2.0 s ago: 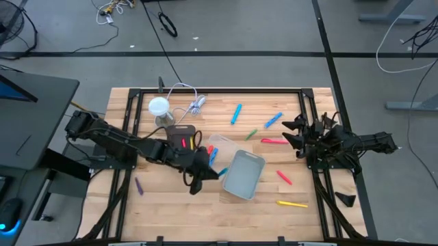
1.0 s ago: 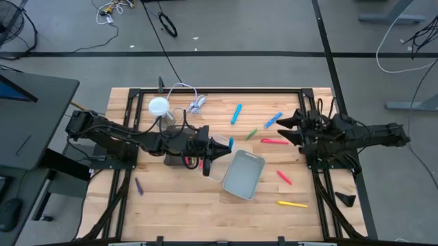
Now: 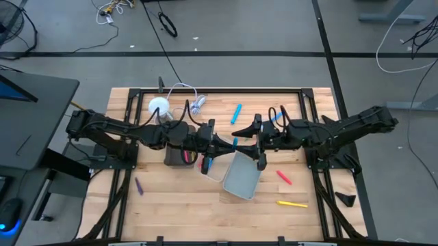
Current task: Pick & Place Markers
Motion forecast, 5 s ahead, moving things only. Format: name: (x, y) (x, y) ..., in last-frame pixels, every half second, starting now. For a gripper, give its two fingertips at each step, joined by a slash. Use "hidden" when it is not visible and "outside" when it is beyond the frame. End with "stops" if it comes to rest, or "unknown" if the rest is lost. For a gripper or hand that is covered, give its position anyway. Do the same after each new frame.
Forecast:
teal crayon: (235, 144) (235, 145) (236, 146) (241, 151) (243, 160) (246, 169) (248, 176) hidden hidden (240, 177) (239, 177)
robot's left gripper: (235, 148)/(235, 149) (235, 149)/(234, 150) (235, 146)/(235, 148) (224, 152)/(224, 155) (209, 149)/(208, 151) (206, 153)/(205, 156) (204, 156)/(204, 158) stops
robot's right gripper: (232, 146)/(232, 134) (230, 149)/(230, 143) (231, 149)/(231, 148) (238, 150)/(238, 150) (240, 148)/(240, 148) (244, 172)/(245, 172) (246, 175)/(247, 175) (248, 176)/(249, 176) (247, 177)/(250, 178) (243, 174)/(248, 176) (240, 167)/(245, 166)

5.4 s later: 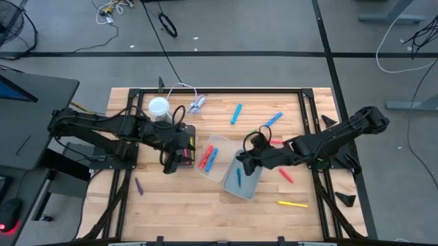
robot's left gripper: (196, 151)/(194, 160) (181, 154)/(179, 164) (164, 158)/(162, 168) (156, 169)/(149, 177) (151, 178)/(143, 185) (148, 183)/(140, 190) (140, 181)/(132, 187) (147, 186)/(140, 192) (146, 181)/(139, 186) (146, 182)/(141, 186) (145, 184)/(144, 184)
robot's right gripper: (236, 156)/(239, 154) (227, 154)/(227, 147) (228, 153)/(227, 146) (227, 154)/(227, 147) (227, 155)/(227, 148) stops

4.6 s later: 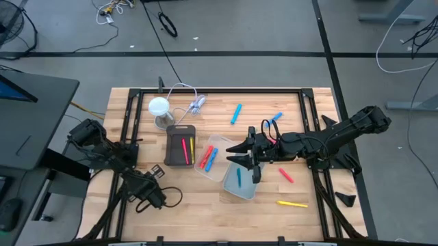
purple crayon: hidden hidden hidden hidden hidden (207, 166) (218, 154) (221, 153) (225, 151) (229, 150) (233, 148)
robot's left gripper: (145, 182)/(142, 185) (145, 184)/(145, 185) (158, 195)/(157, 196) (177, 195)/(176, 196) (197, 184)/(197, 186) (208, 169)/(208, 170) (221, 152)/(221, 154) (226, 150)/(226, 151) (226, 152)/(226, 153) stops

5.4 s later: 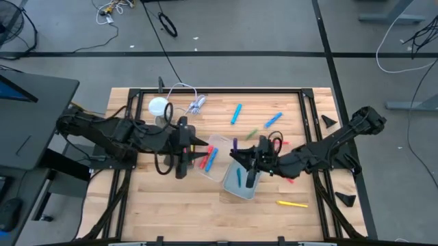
purple crayon: (235, 147) (243, 148) (248, 156) hidden hidden hidden hidden (242, 180) stops
robot's left gripper: (209, 145)/(209, 153) (200, 146)/(200, 153) (199, 148)/(199, 155) (198, 146)/(199, 153) (196, 146)/(196, 153) (196, 148)/(196, 155) (196, 148)/(196, 155) (197, 148)/(198, 154) (200, 147)/(200, 154) stops
robot's right gripper: (231, 152)/(231, 152) (237, 156)/(237, 155) (247, 164)/(247, 164) (245, 178)/(245, 178) (243, 182)/(244, 183) (240, 182)/(244, 183) (239, 181)/(242, 181) (233, 158)/(235, 157) (228, 149)/(228, 146) (231, 153)/(231, 150) (253, 151)/(252, 144)

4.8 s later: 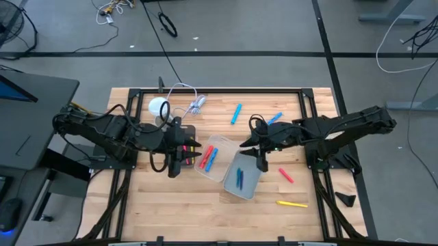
pink pen: hidden (275, 141) (275, 141) (275, 141) (275, 141) (275, 141) (275, 141) (275, 141) (270, 135) (260, 130) (244, 129)
robot's left gripper: (202, 147)/(202, 154) (202, 145)/(202, 152) (202, 141)/(203, 147) (202, 141)/(203, 147) (202, 141)/(203, 147) (202, 141)/(203, 148) (202, 142)/(202, 149) (202, 142)/(202, 149) (202, 141)/(203, 148) (202, 138)/(203, 145) (203, 136)/(204, 142)
robot's right gripper: (240, 152)/(240, 146) (274, 142)/(273, 135) (287, 132)/(287, 126) (286, 136)/(285, 130) (286, 143)/(285, 138) (281, 146)/(280, 141) (281, 145)/(280, 141) (280, 143)/(280, 142) (278, 138)/(278, 138) (267, 133)/(267, 133) (246, 134)/(246, 133)

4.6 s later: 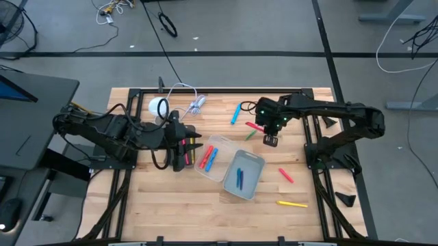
pink pen: (258, 128) (241, 129) (223, 130) (223, 129) (224, 131) (221, 131) (217, 128) (193, 126) (167, 127) (156, 138) (167, 146)
robot's left gripper: (202, 137)/(203, 144) (203, 136)/(204, 142) (204, 135)/(205, 142) (210, 131)/(211, 138) (226, 131)/(226, 137) (229, 133)/(229, 135) (226, 131)/(226, 132) (198, 127)/(199, 128) (167, 132)/(168, 133) (157, 137)/(158, 137) (171, 146)/(172, 146)
robot's right gripper: (265, 133)/(265, 133) (240, 134)/(240, 133) (223, 136)/(223, 135) (222, 135)/(222, 135) (222, 138)/(222, 137) (222, 140)/(222, 139) (223, 143)/(222, 138) (225, 146)/(224, 137) (225, 144)/(224, 134) (225, 144)/(224, 135) (226, 137)/(225, 127)

